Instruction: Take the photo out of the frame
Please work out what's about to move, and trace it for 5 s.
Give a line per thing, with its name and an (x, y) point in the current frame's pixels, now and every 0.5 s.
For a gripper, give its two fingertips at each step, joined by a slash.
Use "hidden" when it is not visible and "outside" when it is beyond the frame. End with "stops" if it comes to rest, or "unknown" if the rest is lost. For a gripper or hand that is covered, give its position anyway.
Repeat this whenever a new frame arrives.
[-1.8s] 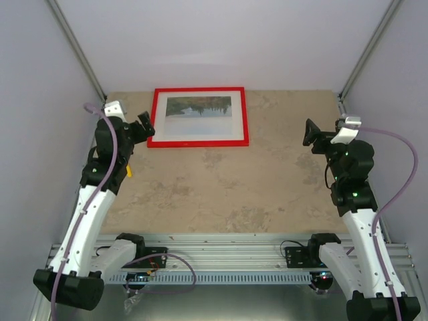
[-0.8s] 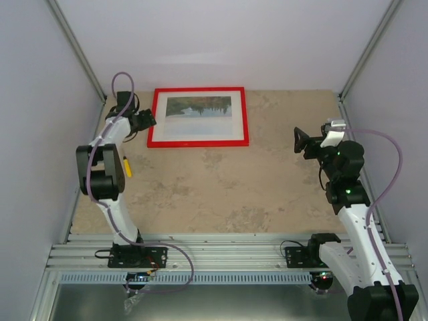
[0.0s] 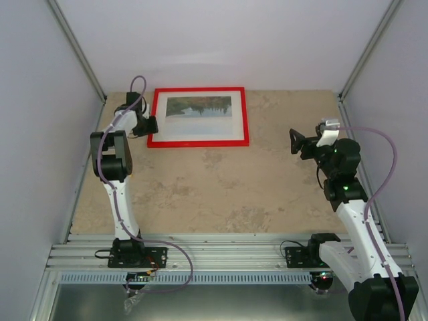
red picture frame: (199, 116) (205, 123) (218, 137) (227, 153) (227, 159) (227, 159) (227, 159) (226, 158) (226, 156) (228, 156) (231, 154)
robot's left gripper: (149, 132)/(157, 131) (155, 142)/(159, 141) (172, 159)/(175, 158) (175, 175)/(179, 174) (174, 181)/(178, 180) (172, 175)/(180, 174) (174, 178)/(177, 177) (172, 176)/(176, 175) (172, 173)/(176, 172) (175, 171)/(178, 171) (179, 171)/(179, 171)
robot's right gripper: (291, 130)/(316, 127) (287, 132)/(311, 128) (284, 136)/(307, 132) (280, 143)/(300, 140) (267, 154)/(285, 148) (236, 178)/(252, 160) (218, 197)/(231, 172) (214, 208)/(220, 183) (210, 202)/(214, 182) (207, 192)/(209, 179) (210, 187)/(211, 183)

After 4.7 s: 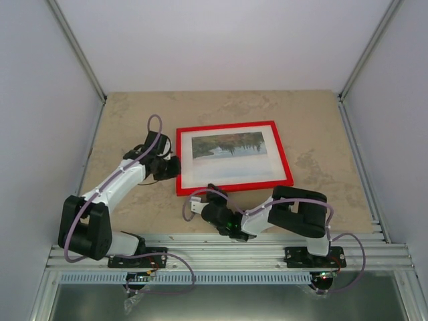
red picture frame: (230, 156) (233, 153) (224, 135) (216, 117) (220, 122) (221, 135) (219, 149) (216, 160) (215, 161) (216, 164) (216, 167)
robot's left gripper: (180, 171)/(180, 171) (167, 160)/(171, 158) (148, 147)/(158, 140) (150, 140)/(164, 133) (162, 144)/(176, 137) (167, 149)/(183, 143) (162, 154)/(178, 148) (168, 157)/(180, 153) (173, 165)/(179, 163) (176, 172)/(179, 170) (174, 173)/(177, 172)
robot's right gripper: (209, 189)/(210, 185) (211, 183)/(211, 179) (215, 154)/(219, 149) (225, 132)/(230, 127) (237, 114)/(242, 110) (258, 111)/(262, 110) (261, 131)/(263, 133) (255, 140)/(257, 142) (251, 140)/(252, 142) (249, 140)/(251, 142) (253, 135)/(265, 138)

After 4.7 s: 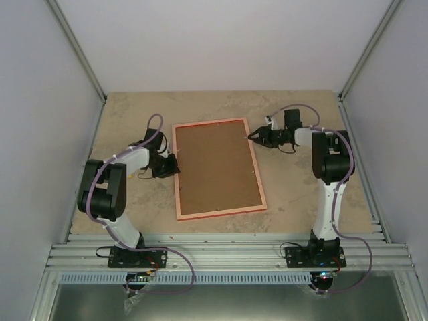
yellow screwdriver: (126, 165) hidden hidden (126, 165) (126, 165) (126, 165) (128, 163) (138, 155) (168, 143) (198, 146) (211, 155)
robot's left gripper: (175, 173)/(178, 171) (169, 170)/(176, 168) (139, 156)/(161, 145) (113, 168)/(134, 152) (112, 176)/(128, 161) (119, 170)/(130, 162) (127, 168)/(130, 166) (136, 160)/(139, 158) (163, 145)/(166, 143) (195, 149)/(198, 149) (211, 160)/(214, 161)
robot's right gripper: (249, 138)/(255, 141) (258, 132)/(274, 135) (273, 130)/(293, 129) (264, 139)/(285, 134) (251, 149)/(273, 139) (251, 149)/(274, 139) (251, 149)/(274, 139) (248, 149)/(270, 137) (247, 148)/(266, 135) (231, 149)/(246, 142) (221, 146)/(233, 142)

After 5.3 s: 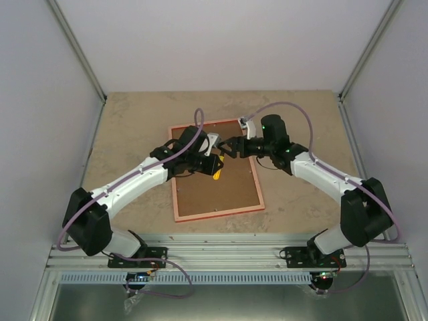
yellow screwdriver: (221, 161) (223, 156) (223, 150) (228, 151) (230, 152) (231, 154) (227, 156) (219, 160) (223, 168) (230, 171) (231, 170)
robot's left gripper: (219, 165)/(222, 165) (221, 160)/(224, 160) (215, 155)/(224, 158) (209, 154)/(223, 159) (217, 153)/(229, 158) (226, 156)/(228, 157) (223, 158)/(225, 159) (215, 160)/(217, 160) (222, 168)/(224, 168) (230, 172)/(232, 172) (232, 170)/(235, 171)
robot's right gripper: (218, 146)/(228, 144) (219, 150)/(224, 150) (219, 147)/(221, 147) (223, 146)/(224, 148) (226, 149)/(227, 152) (227, 151)/(228, 154) (236, 142)/(239, 149) (256, 155)/(264, 160) (257, 182)/(264, 183) (253, 186)/(259, 186) (250, 185)/(254, 185)

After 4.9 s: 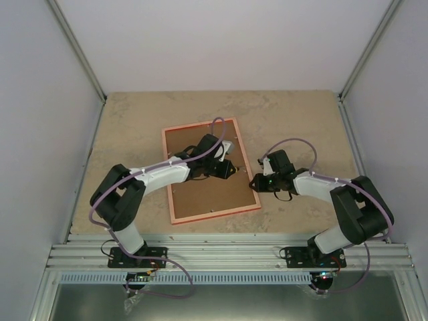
yellow screwdriver: (231, 171) (229, 168) (229, 169) (230, 170) (231, 172) (228, 172) (220, 172) (211, 169) (206, 164) (204, 162) (203, 160)
robot's left gripper: (232, 170)/(234, 171) (229, 169)/(232, 169) (230, 171)/(233, 171) (231, 172)/(233, 173) (231, 174)/(233, 175) (228, 175)/(230, 176) (222, 176)/(224, 176) (208, 171)/(211, 171) (208, 168)/(210, 168) (205, 164)/(207, 164) (205, 162)/(207, 162)
robot's right gripper: (250, 185)/(254, 185) (248, 184)/(252, 184) (247, 183)/(251, 183) (247, 183)/(250, 183) (246, 182)/(250, 182) (246, 182)/(250, 182) (247, 182)/(250, 182) (251, 185)/(255, 185) (255, 182)/(263, 182) (244, 160)/(252, 159) (244, 159)/(250, 159)

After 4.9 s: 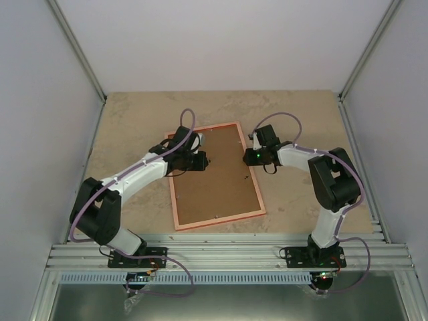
red picture frame: (212, 173) (210, 178) (208, 181) (207, 181) stops
yellow screwdriver: (203, 160) (209, 153) (215, 147) (220, 144) (221, 143) (221, 143) (220, 144) (221, 146) (222, 147) stops
robot's left gripper: (204, 163)/(206, 163) (210, 155)/(213, 155) (216, 149)/(219, 149) (220, 146)/(222, 146) (221, 146)/(223, 146) (219, 146)/(222, 146) (221, 147)/(223, 147) (221, 149)/(223, 149) (222, 151)/(224, 151) (222, 153)/(224, 153) (217, 153)/(219, 153)
robot's right gripper: (244, 159)/(250, 159) (244, 161)/(247, 161) (241, 164)/(244, 164) stops

